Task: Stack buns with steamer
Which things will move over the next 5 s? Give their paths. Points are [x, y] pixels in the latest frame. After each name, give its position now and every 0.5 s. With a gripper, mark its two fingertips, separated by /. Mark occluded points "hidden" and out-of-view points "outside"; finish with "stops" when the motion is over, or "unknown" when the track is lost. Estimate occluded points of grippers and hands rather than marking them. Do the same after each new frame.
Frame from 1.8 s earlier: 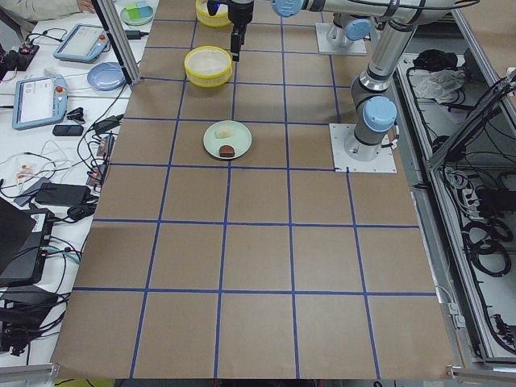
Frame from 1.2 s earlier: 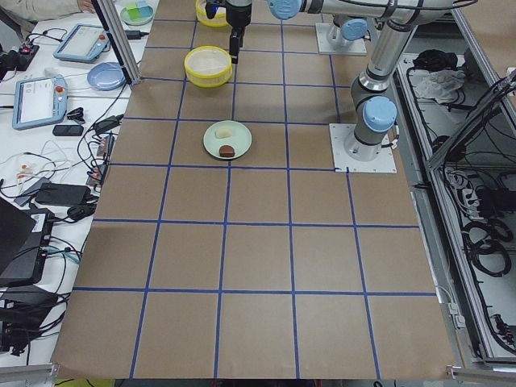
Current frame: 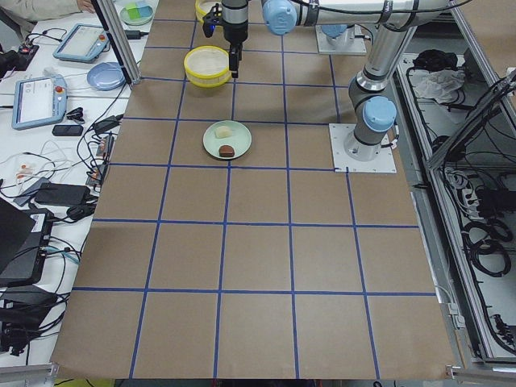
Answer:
white bun: [223, 132] [223, 132] [223, 132] [223, 132] [222, 131] [212, 124] [208, 109] [209, 84] [210, 67] [211, 69] hidden
yellow steamer basket: [214, 11] [215, 11] [216, 10] [218, 10] [221, 10] [221, 6] [221, 3] [221, 2] [220, 2] [218, 5] [216, 7]
robot's left gripper: [235, 76]/[239, 60] [228, 107]/[229, 90] [223, 117]/[222, 100] [222, 132]/[221, 115] [224, 139]/[222, 125] [218, 132]/[218, 130] [202, 104]/[201, 102] [204, 72]/[204, 71] [210, 65]/[210, 63] [211, 68]/[210, 65] [212, 73]/[206, 55]
robot's right gripper: outside [219, 3]/outside [221, 6]/outside [221, 6]/[221, 3] [222, 4]/[222, 3] outside outside outside outside outside outside

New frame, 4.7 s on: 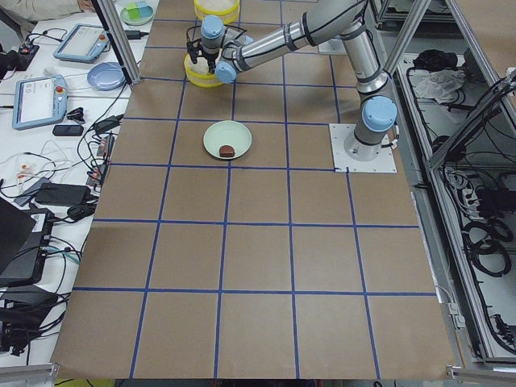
brown bun: [227, 151] [227, 151] [227, 151] [227, 151] [227, 151] [227, 151] [227, 151] [227, 151] [227, 150] [221, 143] [213, 133]
yellow steamer basket: [217, 6] [216, 8] [215, 10] [214, 11] [212, 25] [209, 40] [207, 49] [205, 51] [207, 53] stops
robot's left gripper: [211, 71]/[208, 61] [212, 72]/[206, 54] [207, 68]/[202, 49] [195, 85]/[193, 67] [204, 126]/[203, 108] [219, 151]/[218, 134] [223, 157]/[223, 140] [224, 156]/[224, 139] [226, 155]/[226, 142] [225, 151]/[225, 147] [214, 146]/[214, 143]
robot's right gripper: outside outside outside [217, 4]/[217, 3] [217, 25]/[217, 24] [215, 39]/[215, 38] [210, 41]/[211, 40] [211, 43]/[211, 42] stops

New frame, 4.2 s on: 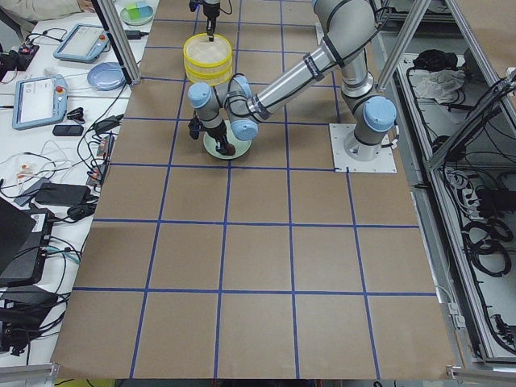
brown bun: [227, 149] [219, 140] [210, 130] [202, 118] [198, 100] [198, 83] [198, 66] [198, 51] [202, 53] [205, 54] [203, 58]
robot's left gripper: [227, 154]/[227, 145] [223, 150]/[223, 147] [210, 142]/[210, 139] [202, 121]/[201, 119] [197, 104]/[197, 102] [196, 97]/[196, 95] [193, 73]/[192, 71] [197, 52]/[196, 50] [201, 53]/[200, 51] [204, 59]/[200, 50] [207, 64]/[199, 46]
robot's right gripper: [213, 45]/[214, 44] [214, 45]/[214, 44] [213, 46]/[214, 43] [211, 46]/[212, 43] [207, 44]/[210, 38] [214, 27]/[218, 18] [239, 2]/outside outside outside outside outside

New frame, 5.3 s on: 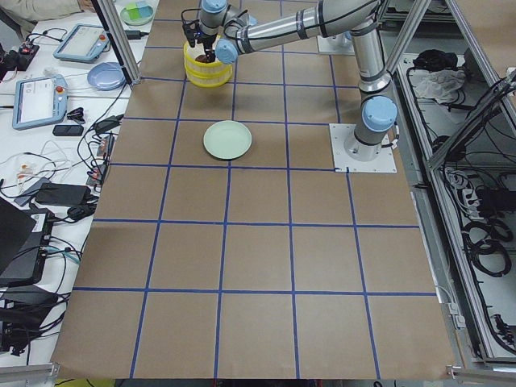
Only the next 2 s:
robot's left gripper: [207, 63]/[199, 45] [205, 66]/[201, 48] [210, 71]/[211, 54] [230, 67]/[229, 50] [243, 70]/[243, 53]

